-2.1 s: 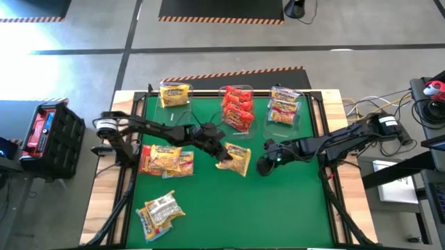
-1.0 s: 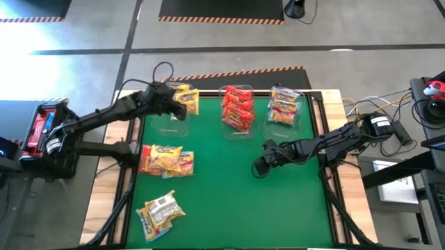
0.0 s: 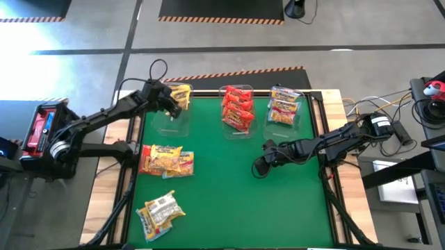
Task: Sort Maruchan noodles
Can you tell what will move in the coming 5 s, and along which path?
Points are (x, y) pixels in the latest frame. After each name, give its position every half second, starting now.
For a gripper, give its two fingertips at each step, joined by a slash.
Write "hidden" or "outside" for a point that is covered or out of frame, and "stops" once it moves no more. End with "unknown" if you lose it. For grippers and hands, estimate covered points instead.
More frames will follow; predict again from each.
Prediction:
robot's left gripper: (174, 100)/(178, 102) (175, 102)/(179, 105) (176, 105)/(179, 108) (174, 104)/(178, 107) (168, 104)/(172, 106) (171, 104)/(175, 107) (169, 103)/(173, 107) (163, 99)/(171, 104) (164, 92)/(172, 98) (165, 90)/(173, 96) (169, 99)/(177, 105)

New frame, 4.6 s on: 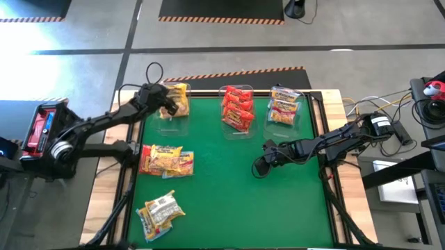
yellow ramen packet: (165, 158) (165, 158) (165, 158) (165, 158) (165, 158) (165, 158) (166, 158) (167, 158) (170, 157) (172, 157) (175, 157)
robot's left gripper: (165, 91)/(173, 97) (172, 104)/(179, 109) (184, 128)/(190, 133) (176, 145)/(182, 148) (169, 149)/(176, 154) (154, 159)/(166, 161) (153, 162)/(165, 160) (152, 165)/(165, 163) (164, 163)/(176, 162) (165, 175)/(177, 173) (158, 164)/(171, 163)

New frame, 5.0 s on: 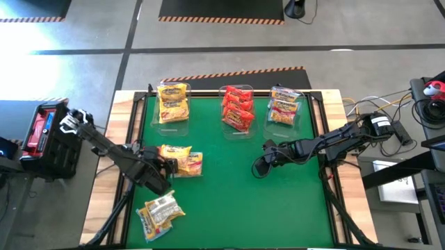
robot's left gripper: (158, 164)/(171, 163) (160, 148)/(171, 149) (160, 143)/(171, 144) (166, 146)/(176, 149) (172, 147)/(181, 149) (174, 148)/(182, 150) (175, 151)/(182, 154) (173, 162)/(181, 164) (167, 166)/(176, 169) (168, 165)/(178, 168) (175, 166)/(184, 170)
robot's right gripper: (257, 163)/(261, 161) (257, 163)/(261, 161) (257, 163)/(261, 161) (257, 163)/(261, 161) (257, 163)/(261, 161) (257, 163)/(261, 161) (257, 163)/(260, 160) (247, 150)/(250, 148) (233, 140)/(235, 139) (213, 152)/(216, 150) (207, 145)/(210, 144)

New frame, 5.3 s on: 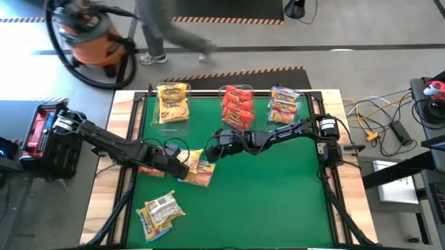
yellow ramen packet: (186, 160) (186, 158) (187, 159) (188, 159) (189, 159) (189, 159) (190, 159) (191, 159) (191, 154) (190, 145) (191, 138)
robot's left gripper: (178, 166)/(187, 171) (179, 167)/(186, 171) (171, 162)/(180, 165) (170, 166)/(179, 166) (174, 164)/(182, 161) (178, 165)/(185, 160) (183, 164)/(189, 161) (185, 163)/(188, 161) (185, 157)/(188, 155) (182, 143)/(184, 143) (186, 141)/(188, 142)
robot's right gripper: (204, 152)/(207, 150) (205, 156)/(208, 154) (194, 153)/(197, 151) (195, 156)/(198, 155) (197, 157)/(200, 155) (197, 157)/(200, 155) (196, 160)/(199, 158) (194, 164)/(196, 162) (210, 160)/(212, 157) (221, 161)/(222, 159) (224, 142)/(225, 139)

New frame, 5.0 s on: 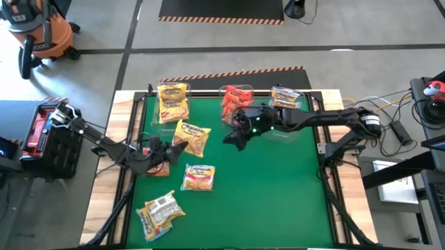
yellow ramen packet: (191, 138) (189, 133) (192, 129) (199, 128) (205, 128) (207, 128) (208, 128) (207, 128) (219, 138) (231, 147) (230, 141)
robot's left gripper: (186, 141)/(188, 142) (185, 136)/(187, 137) (186, 130)/(187, 132) (196, 131)/(197, 133) (202, 131)/(204, 134) (203, 130)/(205, 132) (203, 131)/(206, 134) (204, 131)/(206, 134) (198, 129)/(201, 136) (195, 131)/(199, 141) (206, 133)/(210, 145)
robot's right gripper: (224, 142)/(225, 139) (218, 136)/(221, 133) (214, 129)/(216, 126) (213, 124)/(215, 121) (214, 127)/(215, 121) (216, 129)/(216, 124) (216, 129)/(216, 126) (217, 129)/(217, 126) (229, 130)/(229, 126) (240, 145)/(239, 140) (239, 140)/(238, 135)

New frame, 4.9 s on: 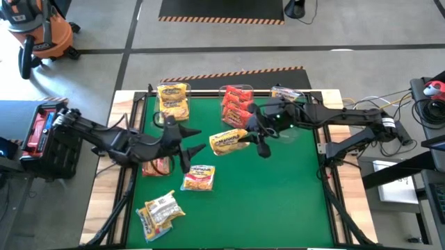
yellow ramen packet: (229, 142) (231, 140) (227, 140) (226, 138) (227, 137) (223, 129) (192, 115) (177, 107) (173, 102) (172, 100) (170, 97)
robot's left gripper: (202, 132)/(207, 144) (215, 133)/(219, 145) (221, 132)/(223, 144) (222, 131)/(224, 141) (223, 133)/(225, 139) (221, 128)/(222, 134) (190, 111)/(193, 116) (170, 104)/(173, 108) (171, 101)/(174, 104) (171, 98)/(174, 101) (161, 92)/(167, 96)
robot's right gripper: (238, 140)/(238, 135) (240, 139)/(239, 134) (237, 138)/(236, 133) (236, 137)/(235, 132) (238, 135)/(237, 130) (252, 128)/(252, 123) (267, 124)/(268, 119) (269, 120)/(271, 116) (268, 120)/(272, 114) stops

